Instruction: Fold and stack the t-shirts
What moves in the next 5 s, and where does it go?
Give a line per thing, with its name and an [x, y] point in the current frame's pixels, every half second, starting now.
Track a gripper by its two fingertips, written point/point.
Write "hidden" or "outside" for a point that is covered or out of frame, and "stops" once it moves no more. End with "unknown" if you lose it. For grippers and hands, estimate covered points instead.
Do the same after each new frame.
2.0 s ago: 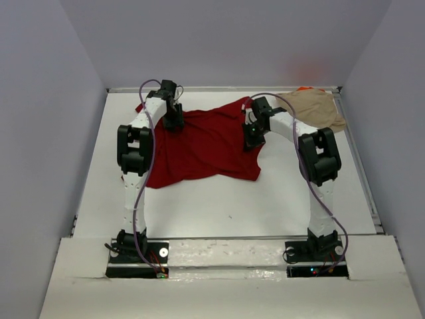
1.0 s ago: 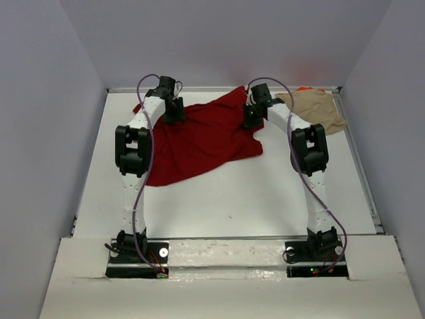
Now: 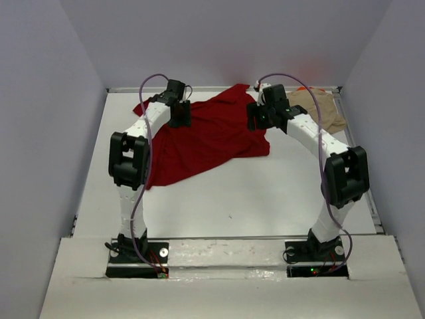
robot's left gripper: [179, 127]/[189, 126] [171, 136]/[179, 136] [167, 139]/[174, 138] [164, 138]/[171, 137] [167, 142]/[174, 141] [169, 144]/[175, 143] stops
robot's right gripper: [248, 126]/[261, 123] [252, 147]/[262, 146] [264, 146]/[271, 150] [264, 142]/[267, 147] [266, 146]/[271, 151] [270, 148]/[274, 153] [266, 150]/[269, 155] [259, 149]/[259, 149] [252, 139]/[252, 139] [254, 114]/[254, 114] [263, 100]/[263, 100]

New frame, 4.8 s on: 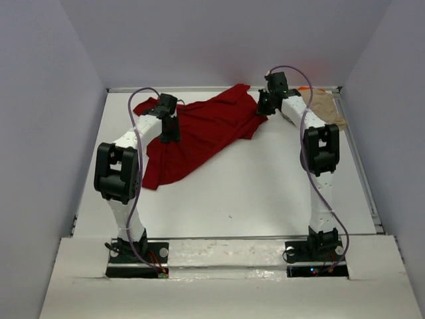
red t-shirt: [195, 134] [202, 132] [206, 130] [206, 130] [206, 130] [206, 130] [206, 130] [206, 130] [205, 130] [199, 130] [193, 130]
robot's left gripper: [170, 143]/[177, 142] [173, 145]/[179, 144] [180, 146]/[186, 146] [181, 146]/[188, 146] [182, 142]/[191, 142] [178, 150]/[185, 150] [175, 162]/[182, 163] [179, 161]/[187, 163] [179, 167]/[179, 167] [128, 143]/[128, 143] [146, 160]/[154, 155]
robot's right gripper: [257, 113]/[257, 113] [264, 99]/[270, 100] [259, 110]/[276, 111] [249, 132]/[264, 132] [245, 133]/[255, 134] [243, 135]/[254, 136] [243, 135]/[254, 136] [243, 135]/[254, 135] [244, 132]/[255, 133] [233, 141]/[244, 140] [233, 141]/[244, 141]

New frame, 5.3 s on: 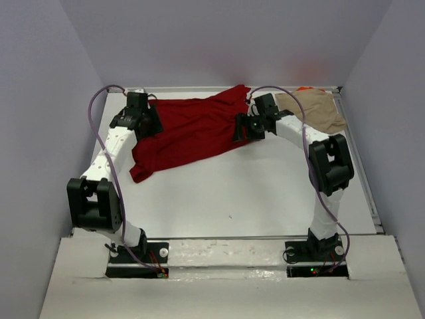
red t-shirt: [193, 130] [193, 130] [193, 130] [193, 130] [193, 130] [193, 130] [192, 130] [192, 129] [194, 131] [206, 139] [212, 149]
robot's left gripper: [147, 133]/[159, 129] [158, 146]/[169, 144] [164, 142]/[175, 140] [165, 138]/[176, 137] [166, 140]/[176, 138] [171, 140]/[181, 138] [171, 140]/[181, 138] [170, 139]/[181, 137] [168, 142]/[179, 141] [173, 153]/[184, 152] [169, 148]/[181, 147]
robot's right gripper: [233, 140]/[247, 139] [252, 131]/[265, 134] [250, 134]/[263, 137] [257, 134]/[270, 137] [253, 137]/[264, 141] [258, 132]/[265, 137] [255, 129]/[261, 133] [244, 138]/[244, 138] [254, 123]/[254, 123] [264, 139]/[264, 139] [263, 147]/[263, 147]

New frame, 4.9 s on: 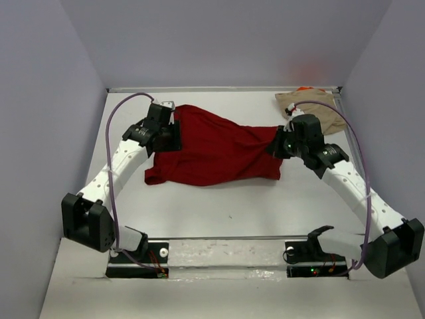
red t-shirt: [211, 150] [218, 146] [222, 138] [222, 138] [222, 138] [222, 138] [222, 138] [222, 138] [222, 138] [216, 137] [221, 143]
robot's left gripper: [168, 147]/[180, 147] [171, 142]/[183, 142] [176, 144]/[187, 144] [178, 141]/[189, 142] [180, 141]/[191, 141] [177, 139]/[187, 138] [177, 140]/[187, 138] [179, 142]/[190, 141] [176, 145]/[187, 145] [175, 145]/[186, 145] [178, 143]/[190, 143]
robot's right gripper: [266, 148]/[266, 148] [249, 116]/[249, 116] [254, 119]/[271, 121] [265, 135]/[285, 138] [270, 151]/[278, 152] [266, 154]/[276, 157] [271, 153]/[280, 156] [269, 157]/[276, 159] [268, 159]/[270, 159] [261, 153]/[261, 153] [273, 153]/[273, 153]

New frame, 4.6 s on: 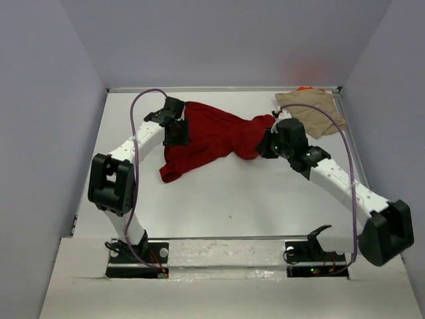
red t-shirt: [215, 137] [223, 145] [229, 154] [232, 161] [232, 161] [232, 161] [232, 161] [232, 161] [228, 161] [220, 163] [215, 164]
robot's left gripper: [175, 145]/[186, 145] [179, 143]/[190, 143] [176, 143]/[188, 144] [176, 142]/[188, 142] [185, 135]/[197, 136] [193, 127]/[193, 127] [191, 112]/[194, 112] [192, 125]/[192, 125] [179, 130]/[179, 130] [158, 137]/[158, 137] [152, 141]/[152, 141]
robot's right gripper: [258, 147]/[258, 147] [275, 162]/[275, 162] [248, 198]/[248, 198] [253, 201]/[274, 205] [276, 157]/[276, 157] [258, 125]/[258, 125] [268, 112]/[268, 112] [263, 111]/[263, 111] [264, 109]/[264, 109] [263, 117]/[263, 117] [262, 131]/[266, 131]

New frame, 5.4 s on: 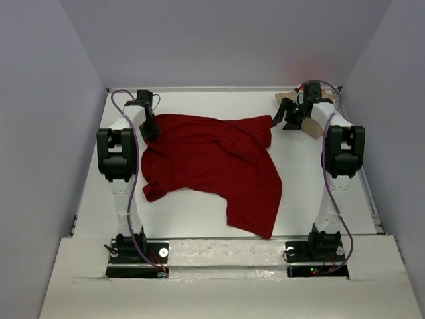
robot's left gripper: [154, 140]/[154, 140] [160, 138]/[160, 138] [163, 133]/[163, 133] [164, 131]/[164, 131] [166, 131]/[166, 131] [167, 126]/[167, 126] [168, 125]/[168, 125] [170, 128]/[170, 128] [176, 127]/[176, 127] stops
robot's right gripper: [272, 123]/[282, 128] [270, 116]/[276, 120] [272, 115]/[278, 119] [273, 122]/[278, 125] [267, 122]/[267, 122] [266, 107]/[266, 107] [265, 96]/[265, 96] [266, 106]/[266, 106] [261, 103]/[276, 105] [251, 111]/[251, 111] [249, 124]/[249, 124]

